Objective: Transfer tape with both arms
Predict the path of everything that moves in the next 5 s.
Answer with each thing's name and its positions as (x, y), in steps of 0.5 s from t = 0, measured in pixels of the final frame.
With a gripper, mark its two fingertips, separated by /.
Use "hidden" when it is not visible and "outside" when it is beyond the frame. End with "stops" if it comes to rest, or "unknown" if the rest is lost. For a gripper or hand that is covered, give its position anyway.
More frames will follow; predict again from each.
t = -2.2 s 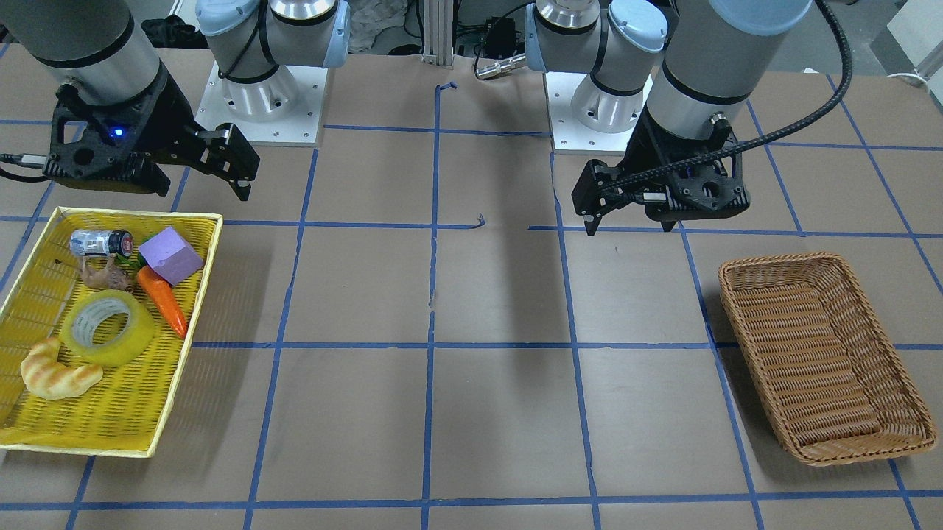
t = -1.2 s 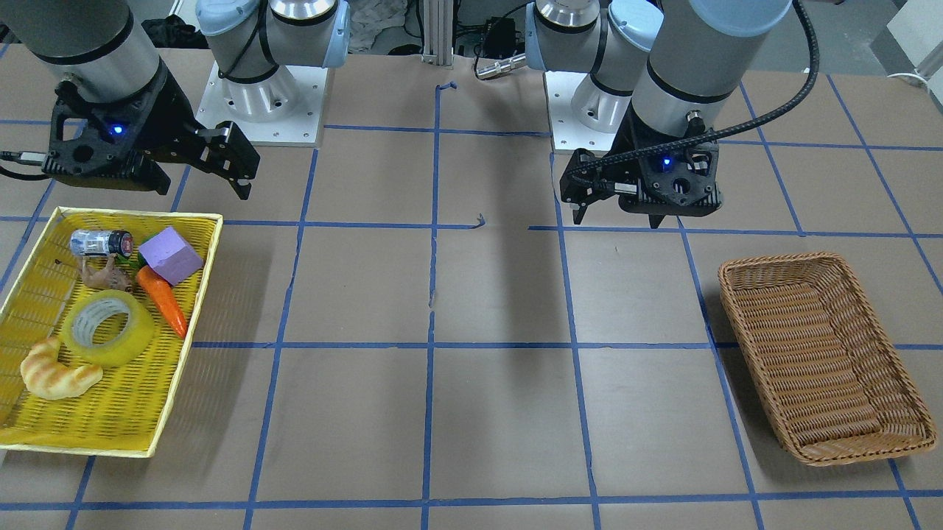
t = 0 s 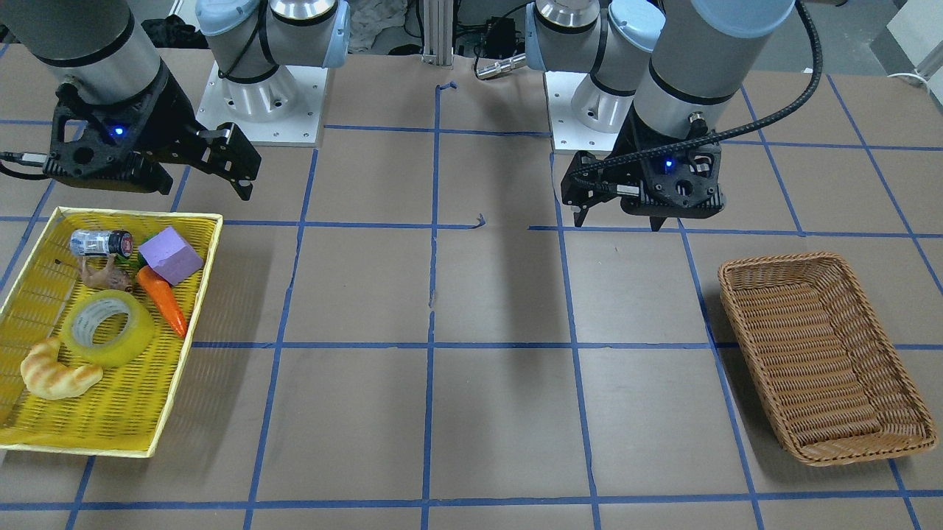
yellow tape roll: (108, 327) (109, 326) (110, 326) (110, 325) (109, 325) (108, 324) (81, 324) (95, 320) (226, 307) (357, 294) (442, 284)
robot's right gripper: (246, 195)/(173, 190) (225, 218)/(154, 206) (121, 305)/(65, 276) (121, 354)/(85, 317) (135, 362)/(102, 325) (133, 359)/(114, 338) (99, 356)/(90, 347) (99, 351)/(90, 342) (283, 340)/(274, 331) (420, 304)/(411, 295) (480, 285)/(472, 277)

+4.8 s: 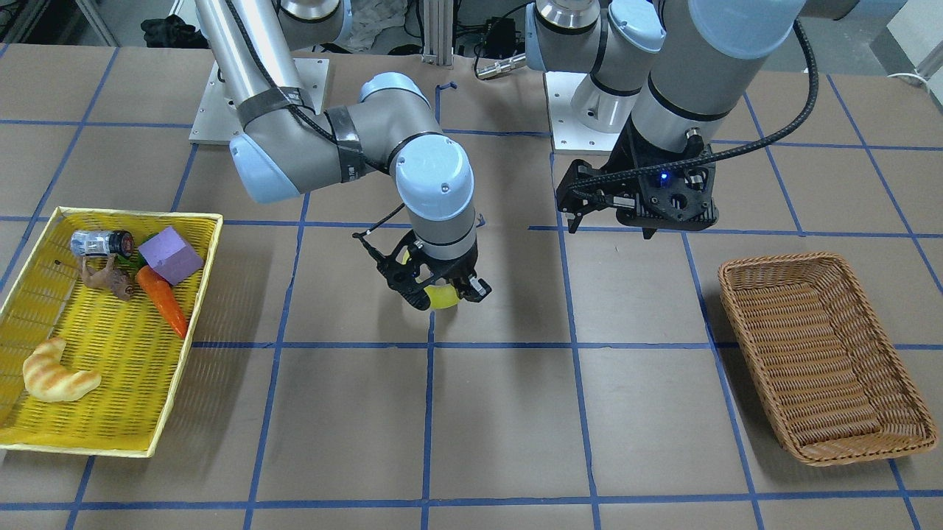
yellow tape roll: (438, 286) (448, 282) (458, 278) (464, 275) (464, 275) (465, 277) (469, 283) (473, 288) (555, 295) (667, 301) (744, 307)
robot's left gripper: (642, 233)/(574, 227) (642, 233)/(574, 228) (639, 233)/(572, 228) (608, 232)/(544, 228) (536, 250)/(480, 247) (522, 256)/(473, 254) (513, 272)/(467, 269) (500, 284)/(486, 283) (558, 305)/(545, 304) (687, 317)/(674, 315) (802, 307)/(789, 305)
robot's right gripper: (461, 292)/(453, 283) (487, 284)/(478, 275) (475, 312)/(436, 276) (334, 320)/(280, 291) (244, 302)/(182, 275) (217, 285)/(144, 272) (214, 276)/(137, 270) (214, 273)/(136, 267) (216, 272)/(139, 266) (216, 269)/(140, 264) (215, 240)/(136, 242)

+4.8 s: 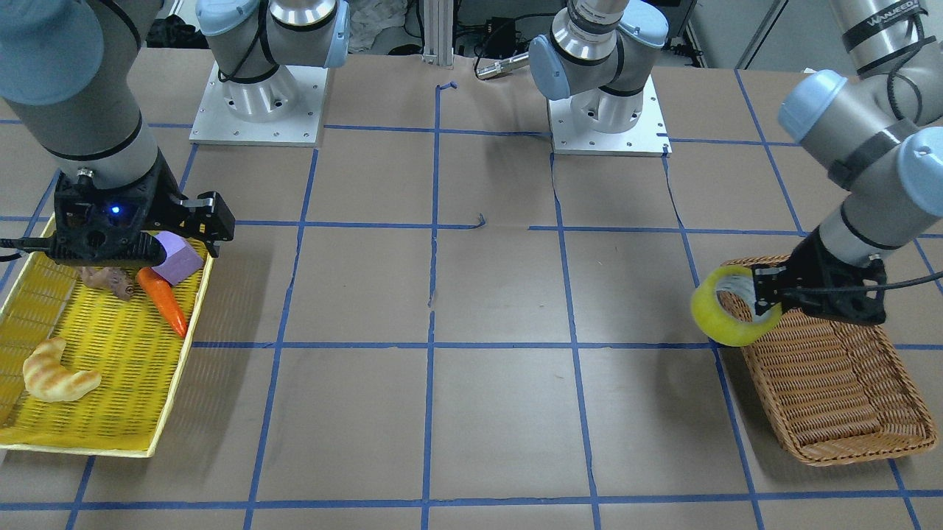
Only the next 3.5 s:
yellow tape roll: (735, 305) (758, 311) (781, 318) (802, 324) stops
robot's left gripper: (766, 313)/(753, 311) (828, 301)/(815, 299) (830, 321)/(818, 319) (858, 339)/(820, 335) (855, 347)/(789, 338) (777, 303)/(711, 298) (721, 241)/(651, 239) (676, 227)/(604, 225)
robot's right gripper: (215, 253)/(136, 252) (220, 219)/(141, 223) (240, 209)/(163, 216) stops

